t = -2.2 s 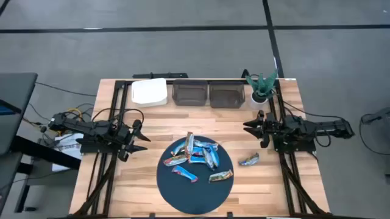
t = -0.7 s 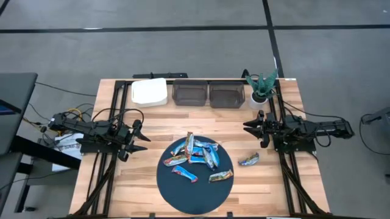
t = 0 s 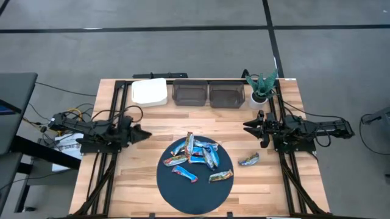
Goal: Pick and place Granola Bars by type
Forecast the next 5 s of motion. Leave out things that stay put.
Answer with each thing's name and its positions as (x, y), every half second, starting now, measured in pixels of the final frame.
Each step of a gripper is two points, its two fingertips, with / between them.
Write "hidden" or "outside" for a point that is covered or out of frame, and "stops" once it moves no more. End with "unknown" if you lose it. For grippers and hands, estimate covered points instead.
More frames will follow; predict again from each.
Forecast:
blue and silver granola bar: (249, 160) (249, 160) (249, 160) (249, 160) (249, 160) hidden hidden hidden (237, 136) (227, 94) (220, 96)
robot's left gripper: (152, 134)/(151, 136) (149, 118)/(148, 117) (149, 115)/(147, 114) (151, 111)/(152, 112) (162, 118)/(164, 120) (162, 122)/(165, 125) (162, 122)/(165, 125) (162, 122)/(165, 125) (162, 121)/(165, 124) stops
robot's right gripper: (243, 128)/(243, 124) (244, 127)/(244, 123) (255, 109)/(253, 108) (239, 127)/(240, 124) (248, 150)/(249, 146) (245, 170)/(246, 162) (243, 164)/(245, 157) (243, 160)/(244, 157) (220, 139)/(221, 137) (219, 90)/(221, 88) (222, 86)/(226, 84)

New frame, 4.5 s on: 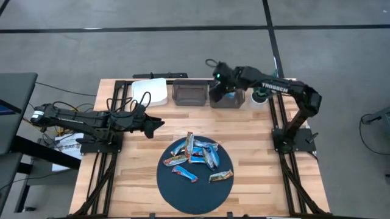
blue and silver granola bar: (227, 94) (220, 96) hidden (216, 96) (216, 96) (216, 96) (216, 96) (216, 96) hidden hidden (216, 96)
blue granola bar: (214, 156) (214, 156) (214, 156) (214, 156) (214, 156) (215, 155) (215, 152) (216, 142) (221, 106) (221, 100) (222, 97)
robot's left gripper: (162, 120)/(165, 123) (161, 118)/(164, 121) (161, 118)/(164, 121) (162, 120)/(165, 124) (163, 130)/(164, 136) (163, 131)/(163, 137) (163, 131)/(163, 136) (163, 130)/(164, 135) (163, 126)/(164, 130) (162, 123)/(164, 127) (162, 123)/(164, 127)
robot's right gripper: (219, 90)/(221, 88) (222, 86)/(226, 84) (212, 107)/(217, 102) (213, 139)/(217, 134) (212, 153)/(217, 149) (211, 156)/(216, 152) (212, 154)/(214, 153) (210, 142)/(211, 142) (216, 103)/(217, 102) (222, 90)/(225, 89) (215, 100)/(220, 98)

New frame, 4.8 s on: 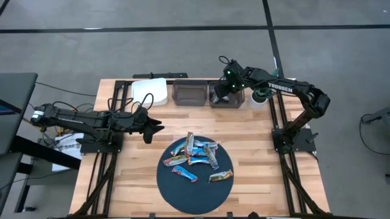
blue and silver granola bar: (211, 158) (211, 158) (211, 158) (211, 158) (210, 158) (209, 159) (205, 150) (207, 111) (224, 92) (229, 90) (227, 94)
robot's right gripper: (220, 92)/(224, 91) (211, 123)/(215, 120) (211, 150)/(216, 146) (209, 158)/(214, 153) (207, 157)/(211, 154) (208, 157)/(209, 157) (202, 151)/(202, 151) (203, 108)/(203, 108) (226, 89)/(226, 88) (228, 85)/(228, 85) (224, 88)/(228, 86)

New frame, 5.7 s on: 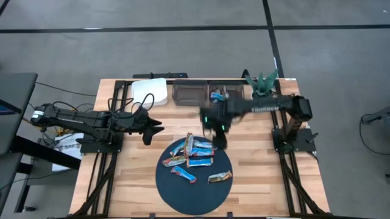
orange-tipped granola bar: (219, 177) (219, 177) (219, 177) (219, 177) (211, 154) (199, 116) (191, 90) (189, 88) (187, 94) stops
robot's left gripper: (162, 124)/(164, 128) (163, 126)/(164, 131) (162, 127)/(164, 131) (162, 128)/(164, 131) (162, 127)/(164, 130) (161, 121)/(164, 123) (162, 116)/(165, 119) (162, 117)/(165, 119) (162, 116)/(165, 119) (164, 123)/(166, 127) (171, 141)/(174, 144)
robot's right gripper: (216, 143)/(217, 138) (227, 177)/(225, 170) (218, 179)/(217, 172) (217, 180)/(216, 174) (213, 172)/(213, 171) (190, 127)/(190, 126) (184, 84)/(185, 83) (187, 82)/(189, 80) (188, 86)/(192, 83) (198, 107)/(200, 103) (219, 133)/(220, 128)

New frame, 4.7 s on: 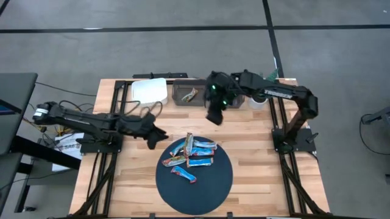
orange-tipped blue granola bar: (179, 148) (179, 148) (179, 148) (181, 147) (183, 145) (181, 121) (179, 92) (184, 82) (190, 81) (189, 90) (188, 92)
robot's left gripper: (167, 133)/(169, 137) (173, 147)/(176, 150) (176, 146)/(179, 151) (177, 145)/(180, 150) (178, 148)/(179, 150) (180, 128)/(181, 129) (178, 96)/(179, 97) (183, 90)/(184, 90) (186, 85)/(188, 86) (191, 94)/(194, 97) (197, 138)/(197, 141)
robot's right gripper: (207, 119)/(208, 114) (223, 137)/(224, 131) (227, 140)/(227, 134) (219, 140)/(219, 134) (219, 140)/(219, 134) (211, 124)/(213, 119) (207, 104)/(210, 99) (209, 95)/(212, 91) (209, 95)/(212, 90) (209, 96)/(212, 91) (214, 118)/(216, 113)

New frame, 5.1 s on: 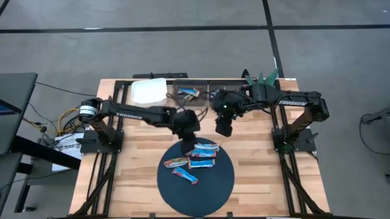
silver granola bar: (207, 146) (207, 146) (207, 146) (207, 146) (208, 145) (216, 139) (210, 111) (197, 91) (192, 86) hidden (185, 91)
robot's left gripper: (197, 140)/(197, 143) (200, 147)/(201, 151) (201, 140)/(202, 148) (201, 143)/(201, 150) (201, 142)/(201, 148) (208, 137)/(208, 140) (202, 112)/(203, 114) (188, 91)/(189, 93) (185, 88)/(188, 92) (197, 115)/(199, 118) (197, 151)/(196, 156)
robot's right gripper: (216, 121)/(217, 116) (226, 128)/(227, 122) (233, 137)/(233, 132) (241, 143)/(241, 138) (238, 145)/(238, 140) (236, 143)/(236, 138) (229, 133)/(230, 129) (226, 130)/(228, 126) (226, 128)/(228, 124) (226, 131)/(228, 126) (227, 134)/(228, 130)

